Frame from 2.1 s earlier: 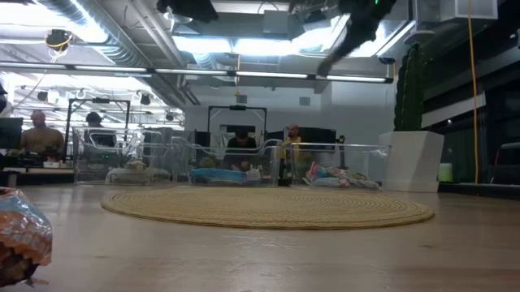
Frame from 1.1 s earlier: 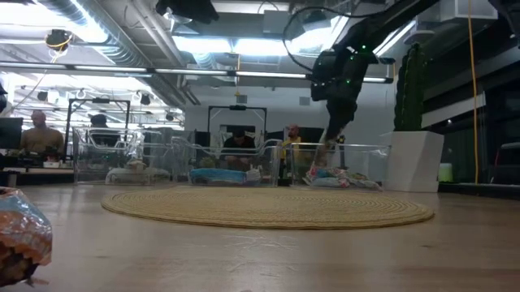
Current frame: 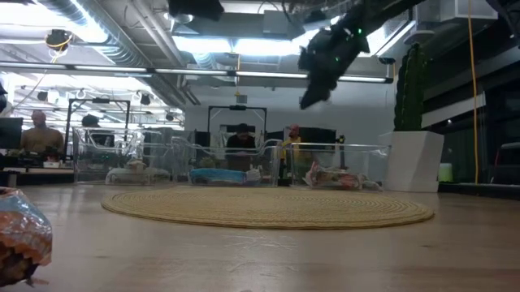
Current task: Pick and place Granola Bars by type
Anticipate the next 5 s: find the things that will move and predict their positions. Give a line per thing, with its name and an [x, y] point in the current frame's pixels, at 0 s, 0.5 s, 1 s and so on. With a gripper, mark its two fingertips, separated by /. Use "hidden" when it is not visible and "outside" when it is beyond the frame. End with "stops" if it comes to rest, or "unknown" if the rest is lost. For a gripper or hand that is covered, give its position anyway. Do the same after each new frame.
granola bar in orange and clear wrapper: [16, 237] [16, 237] [16, 237] [14, 236] [10, 234] [6, 233] [66, 120] [128, 8] hidden hidden hidden
robot's left gripper: [219, 18]/[222, 12] [152, 26]/[138, 13] [39, 64]/outside [27, 69]/outside outside outside outside outside outside outside outside
robot's right gripper: [301, 105]/[301, 109] [277, 42]/[276, 43] outside outside outside outside outside outside outside outside outside

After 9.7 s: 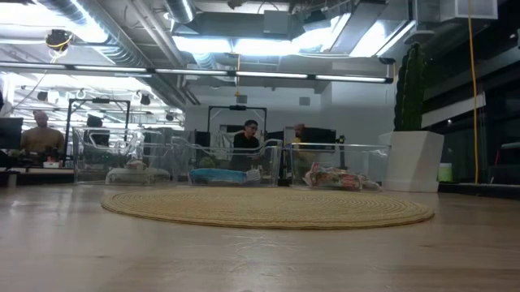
granola bar in orange and clear wrapper: [236, 1] [229, 2] [229, 2] [231, 2] hidden hidden hidden hidden [138, 97] [131, 171] [134, 168]
robot's left gripper: outside outside outside outside outside outside outside [156, 44]/[157, 44] [148, 104]/[149, 104] [142, 113]/[149, 112] [159, 56]/[164, 46]
robot's right gripper: outside outside outside outside outside outside outside outside outside outside/[292, 2] outside/[300, 10]

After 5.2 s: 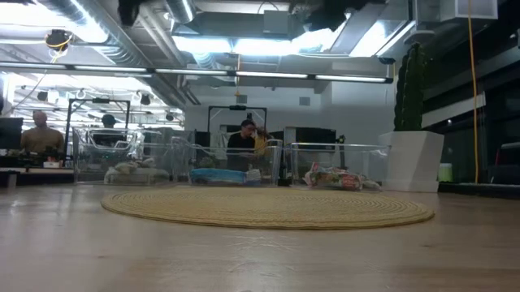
robot's left gripper: outside outside [147, 1]/[147, 0] [138, 42]/[138, 42] [142, 73]/[142, 73] stops
robot's right gripper: [317, 15]/[309, 28] [349, 26]/[343, 38] [386, 45]/[385, 45] [395, 76]/[395, 76] [402, 62]/[402, 62] [408, 60]/[408, 60] [410, 73]/[410, 73] [411, 72]/[409, 73] [412, 71]/[409, 73] [421, 65]/[418, 67] [421, 65]/[418, 67]

